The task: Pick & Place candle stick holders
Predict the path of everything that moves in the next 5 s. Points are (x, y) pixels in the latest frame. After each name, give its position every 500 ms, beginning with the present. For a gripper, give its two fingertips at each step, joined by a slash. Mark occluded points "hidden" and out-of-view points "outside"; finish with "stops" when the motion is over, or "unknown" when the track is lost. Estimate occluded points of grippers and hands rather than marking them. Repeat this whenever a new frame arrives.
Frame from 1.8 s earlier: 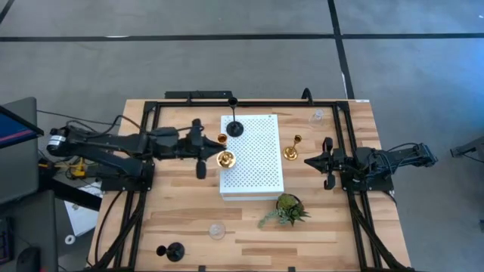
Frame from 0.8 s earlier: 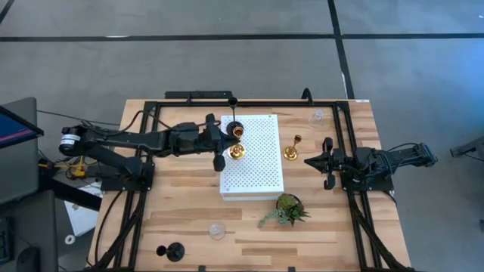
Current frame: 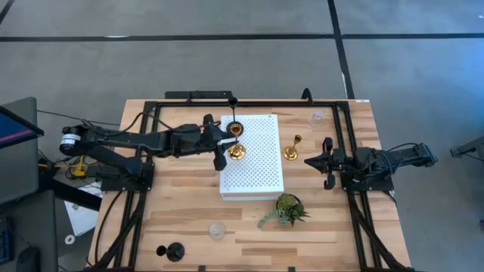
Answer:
robot's left gripper: (236, 136)/(238, 141) (227, 135)/(228, 143) (220, 136)/(221, 144) (215, 149)/(215, 153) (201, 172)/(201, 172) (188, 200)/(188, 200) (189, 208)/(189, 208) (179, 236)/(179, 236) (173, 237)/(173, 237) (171, 226)/(171, 226) (162, 218)/(162, 218)

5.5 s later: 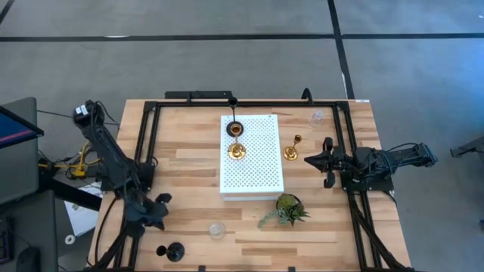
black candlestick holder: (171, 252) (171, 252) (171, 252) (171, 252) (171, 252) (171, 252) (171, 252) (171, 251) (170, 251) (175, 244) (192, 229)
robot's left gripper: (163, 229)/(163, 229) (165, 233)/(165, 233) (165, 232)/(165, 233) (168, 231)/(166, 232) (169, 231)/(162, 238) (172, 234)/(163, 243) (178, 250)/(168, 260) (178, 254)/(173, 260) (178, 255)/(177, 256) (181, 247)/(180, 247) (201, 226)/(201, 227)

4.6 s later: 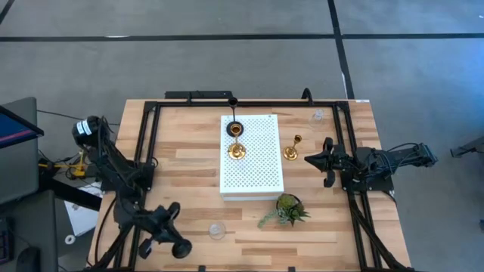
black candlestick holder: (176, 243) (196, 225) (218, 199) (228, 192) (237, 187) stops
robot's left gripper: (184, 242)/(184, 242) (207, 223)/(206, 224) (226, 198)/(226, 198) (238, 187)/(238, 188) (244, 188)/(244, 188) stops
robot's right gripper: (304, 158)/(304, 158) (304, 159)/(304, 159) (307, 164)/(307, 164) (313, 163)/(313, 163) (301, 169)/(301, 169) (275, 179)/(275, 179) (256, 177)/(255, 175) (241, 184)/(239, 174) (234, 187)/(233, 179) (234, 183)/(233, 182) (234, 183)/(234, 183)

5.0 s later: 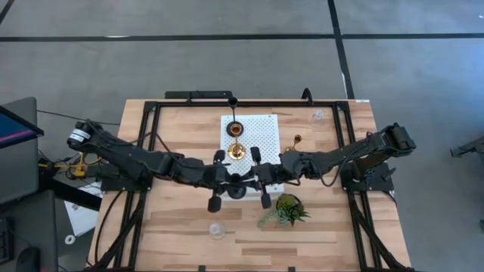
black candlestick holder: (237, 187) (238, 187) (254, 167) (260, 140) (260, 125) (259, 119) stops
robot's left gripper: (242, 185)/(242, 187) (237, 188)/(237, 190) (233, 199)/(233, 201) (231, 206)/(230, 207) stops
robot's right gripper: (234, 183)/(234, 183) (240, 180)/(240, 180) (256, 163)/(256, 163) (262, 134)/(262, 134) (263, 113)/(263, 113) (255, 109)/(255, 109) (257, 110)/(257, 110) (253, 111)/(253, 111) (257, 115)/(257, 112) (259, 118)/(261, 111) (283, 121)/(285, 114)

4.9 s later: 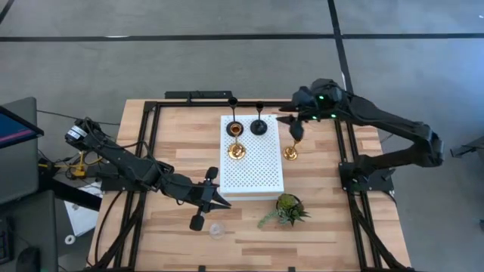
robot's left gripper: (230, 206)/(230, 207) (230, 206)/(230, 207) (230, 206)/(230, 207) (230, 206)/(230, 207) (230, 206)/(230, 207) (230, 206)/(230, 207) (230, 206)/(230, 207) (223, 191)/(223, 191) (197, 188)/(197, 188) stops
robot's right gripper: (276, 119)/(278, 111) (300, 134)/(301, 129) (300, 150)/(302, 145) (297, 154)/(299, 150) (293, 153)/(295, 150) (293, 149)/(295, 146) (288, 148)/(290, 144) (287, 147)/(289, 143) stops

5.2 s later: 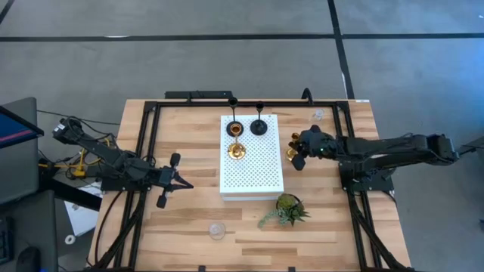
gold candlestick holder: (293, 148) (292, 139) (268, 148) (263, 142) stops
robot's right gripper: (288, 144)/(288, 143) (290, 129)/(290, 129) (263, 143)/(263, 143) (256, 138)/(256, 138) (256, 140)/(256, 140) (255, 137)/(255, 137) (255, 138)/(255, 138) (256, 138)/(256, 138) (256, 139)/(256, 138) (256, 140)/(256, 137) (258, 146)/(259, 136)

